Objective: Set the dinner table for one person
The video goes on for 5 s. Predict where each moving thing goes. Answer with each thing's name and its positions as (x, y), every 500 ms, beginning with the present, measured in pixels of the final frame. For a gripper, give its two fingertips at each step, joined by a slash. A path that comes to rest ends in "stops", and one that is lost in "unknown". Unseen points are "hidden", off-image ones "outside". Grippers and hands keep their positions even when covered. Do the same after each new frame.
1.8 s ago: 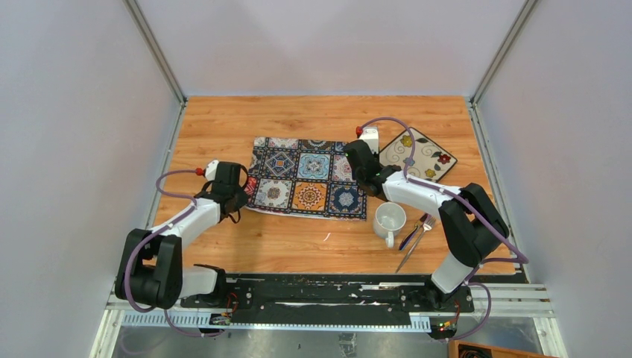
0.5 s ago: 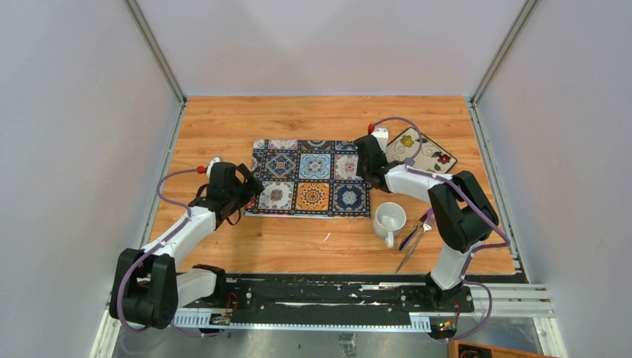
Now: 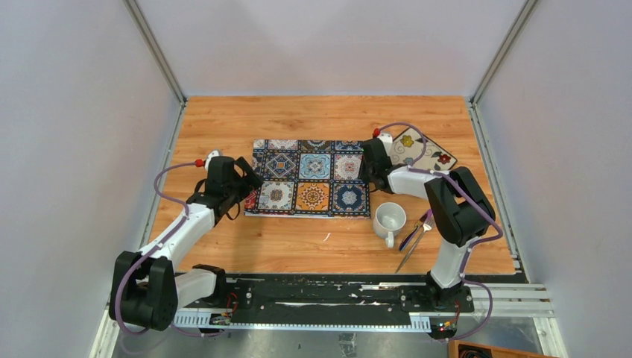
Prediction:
robot's left gripper: (240, 195)/(260, 179) (239, 195)/(260, 179) (240, 196)/(261, 180) (257, 181)/(278, 168) (302, 151)/(322, 143) (321, 147)/(339, 140) (352, 152)/(369, 150) (362, 157)/(378, 157) (367, 159)/(383, 158) (371, 156)/(386, 155) (372, 161)/(386, 159)
robot's right gripper: (363, 172)/(370, 173) (363, 167)/(366, 168) (361, 166)/(369, 167) (368, 146)/(376, 148) (401, 142)/(419, 148) (418, 157)/(433, 164) (425, 170)/(438, 177) (430, 180)/(445, 191) (426, 182)/(439, 193) (423, 182)/(433, 191) (422, 184)/(431, 193)

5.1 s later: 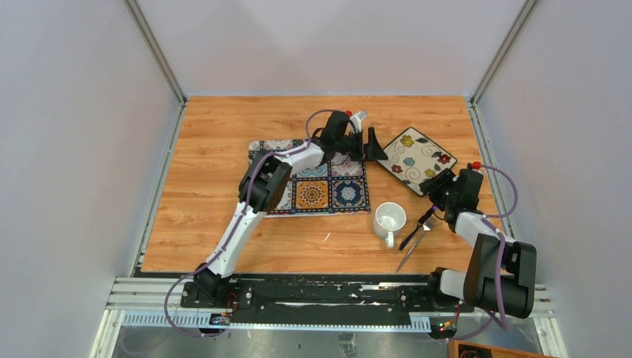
square floral plate: (416, 160) (416, 160) (416, 160) (416, 158) (415, 159) (412, 159) (406, 157) (400, 154) (400, 152) (402, 162) (403, 172)
robot's left gripper: (374, 160)/(388, 158) (375, 160)/(389, 157) (379, 161)/(392, 157) (378, 160)/(388, 158) (380, 159)/(380, 159) (377, 162)/(378, 162) (370, 159)/(371, 158) (366, 157)/(366, 156) (366, 157)/(367, 157) (369, 163)/(369, 163) (366, 172)/(367, 172)
robot's right gripper: (422, 184)/(431, 193) (421, 186)/(429, 194) (420, 187)/(427, 194) (423, 187)/(425, 189) (423, 187)/(425, 190) (421, 189)/(424, 191) (413, 188)/(415, 190) (405, 182)/(413, 187) (407, 181)/(415, 186) (414, 160)/(429, 170) (417, 160)/(432, 170)

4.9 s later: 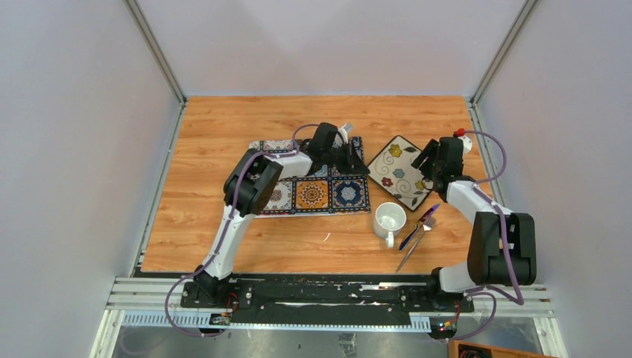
square floral plate: (404, 172) (396, 171) (389, 169) (383, 167) (375, 165) (370, 164) stops
robot's left gripper: (367, 172)/(368, 172) (358, 169)/(358, 169) (351, 166)/(351, 166) (344, 162)/(345, 162) (336, 161)/(337, 161) (332, 161)/(332, 161) (331, 161)/(331, 161) (330, 163)/(331, 162) (326, 162)/(328, 162) stops
robot's right gripper: (417, 160)/(432, 170) (417, 160)/(432, 170) (415, 169)/(429, 179) (417, 172)/(431, 181) (415, 169)/(428, 179) (412, 167)/(425, 176) (406, 161)/(418, 170) (404, 161)/(416, 170) (403, 160)/(414, 169) stops

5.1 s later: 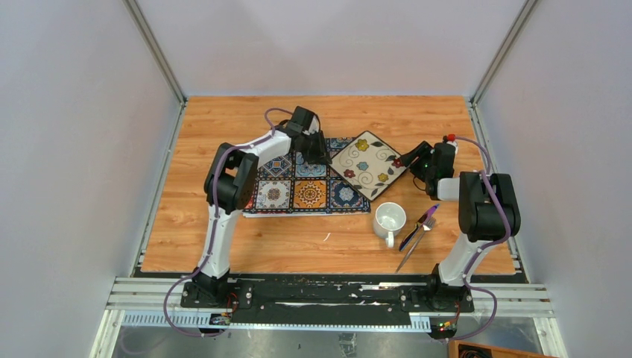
robot's right gripper: (401, 157)/(412, 166) (402, 160)/(407, 165) (405, 157)/(405, 157) stops

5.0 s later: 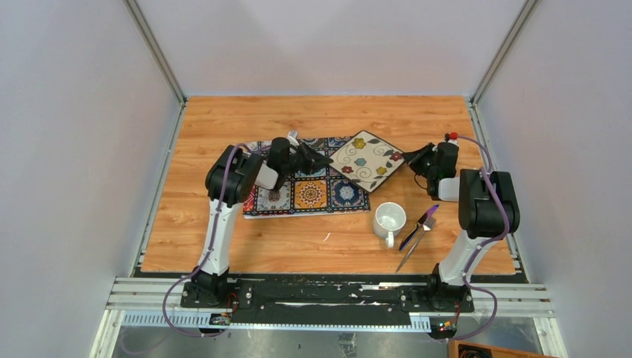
square floral plate: (367, 160) (365, 160) (363, 157) (360, 153) (350, 151) (333, 153) (323, 157) (314, 160) (308, 165) (306, 169) (308, 171)
robot's left gripper: (333, 162)/(334, 161) (331, 163)/(332, 162) (329, 161)/(330, 159) (327, 154)/(328, 152) (314, 150)/(315, 149) (300, 162)/(301, 161) (289, 162)/(290, 160) (282, 170)/(284, 168) (277, 180)/(279, 178) (276, 188)/(278, 186) (282, 192)/(284, 190)
robot's right gripper: (403, 156)/(403, 156) (401, 154)/(402, 154) (399, 150)/(399, 151) (397, 148)/(397, 149) (382, 145)/(382, 145) (366, 149)/(366, 150) (354, 148)/(354, 149) (345, 149)/(346, 149) (337, 150)/(337, 150) (332, 150)/(332, 150) (332, 148)/(332, 148)

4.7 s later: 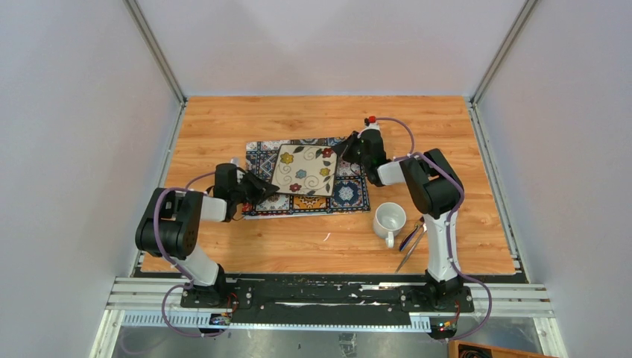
square floral plate: (305, 170) (311, 172) (311, 175) (307, 187) (305, 192) (305, 192) (301, 191) (299, 190) (297, 190) (305, 190) (311, 189)
robot's left gripper: (278, 191)/(279, 188) (289, 198)/(291, 196) (292, 204)/(294, 202) (293, 203)/(302, 194) (294, 203)/(305, 190) (294, 203)/(305, 189) (288, 201)/(302, 188) stops
robot's right gripper: (331, 150)/(331, 150) (331, 148)/(331, 148) (328, 149)/(329, 149) (309, 160)/(314, 161) (303, 161)/(313, 162) (302, 161)/(313, 162) (304, 163)/(315, 164) (312, 165)/(315, 166) (315, 166)/(315, 166) (324, 166)/(324, 166) (330, 164)/(331, 165)

